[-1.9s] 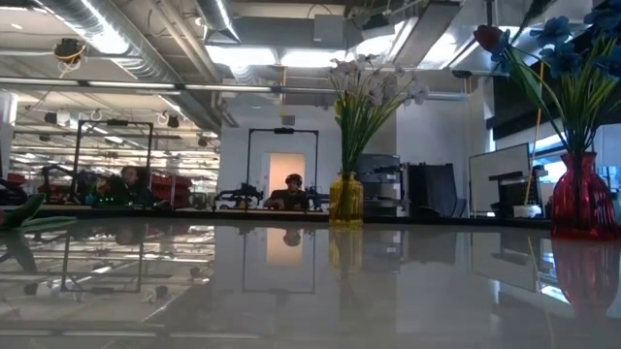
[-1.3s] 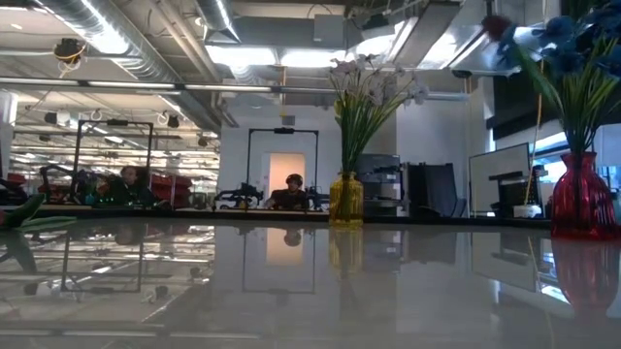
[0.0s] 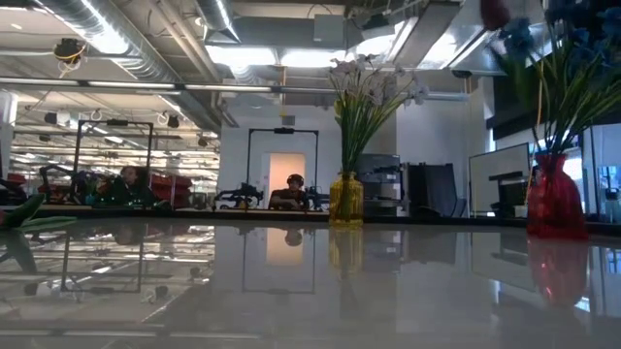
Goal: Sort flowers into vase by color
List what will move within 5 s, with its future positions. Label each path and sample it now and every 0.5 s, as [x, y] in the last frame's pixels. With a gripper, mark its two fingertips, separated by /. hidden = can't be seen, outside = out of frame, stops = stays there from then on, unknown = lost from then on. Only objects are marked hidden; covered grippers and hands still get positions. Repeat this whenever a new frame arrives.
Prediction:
red tulip: [515, 60] [502, 71] [498, 76] stops
red tulip: [19, 217] [19, 217] [19, 217] [19, 217] [19, 217] [19, 219] [63, 208] [213, 41] [282, 30] [324, 28] [339, 24]
robot's left gripper: outside [243, 56]/[245, 42] [73, 115]/[56, 114] [4, 144]/outside [8, 173]/outside [13, 224]/outside [32, 227]/[28, 227] [229, 30]/[229, 30] outside outside outside
robot's right gripper: [564, 56]/[562, 57] [566, 55]/[555, 68] outside/[545, 24] outside/[538, 17] outside/[523, 18] outside/[515, 7] outside outside outside outside outside

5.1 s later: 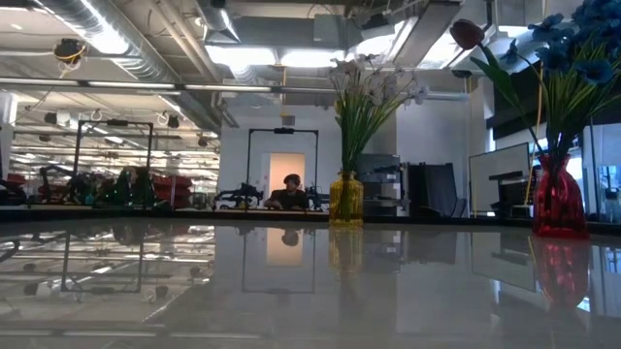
red tulip: [345, 19] [416, 15] [475, 10] [509, 27] [510, 50] [512, 59] [521, 58] [530, 56] [540, 58] [550, 60] [508, 83]
robot's left gripper: outside outside outside outside outside outside outside outside [260, 6]/outside [259, 9]/outside [253, 16]/[248, 2]
robot's right gripper: outside outside outside [490, 3]/[490, 4] [482, 34]/[482, 35] [477, 26]/[477, 26] [503, 17]/[502, 18] [519, 34]/[517, 39] [526, 20]/[521, 39] [559, 20]/[551, 48] [543, 2]/[538, 30]

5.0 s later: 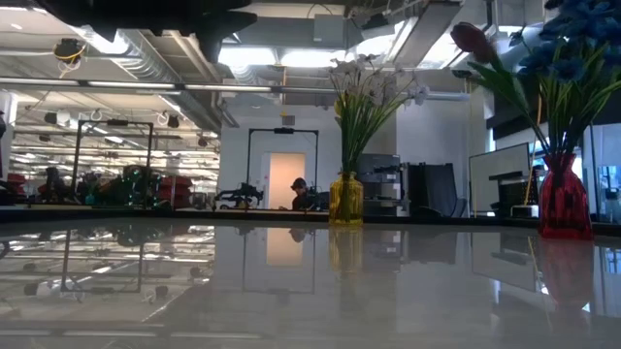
robot's left gripper: [253, 16]/[248, 2] [245, 5]/outside [244, 3]/outside outside outside outside outside outside outside outside [266, 43]/[259, 28]
robot's right gripper: [543, 2]/[538, 30] [506, 7]/[516, 24] [522, 67]/[548, 76] [520, 92]/[538, 97] outside/[524, 0] outside outside outside outside outside outside

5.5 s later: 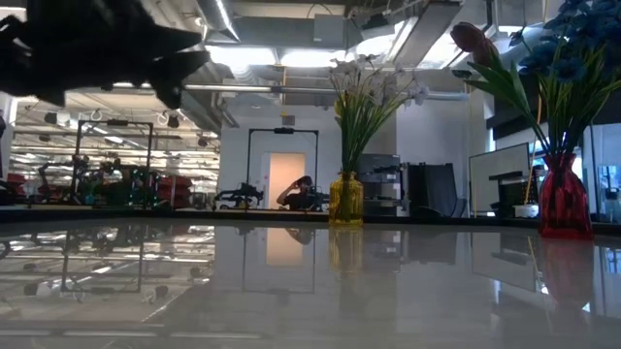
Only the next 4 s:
blue flower bunch: [573, 68] [567, 70] [554, 74] [551, 74] [550, 74] stops
red tulip: [498, 79] [498, 80] [496, 85] [494, 88] stops
red tulip: [510, 84] [510, 86] [508, 91] [516, 97] [518, 98] stops
robot's left gripper: [208, 55]/[198, 40] [184, 53]/[171, 38] [192, 85]/[187, 75] [179, 73]/[171, 61] [168, 85]/[159, 75] [152, 84]/[140, 74] stops
robot's right gripper: outside outside [542, 60]/[542, 60] [525, 74]/[525, 74] [518, 79]/[518, 79] stops

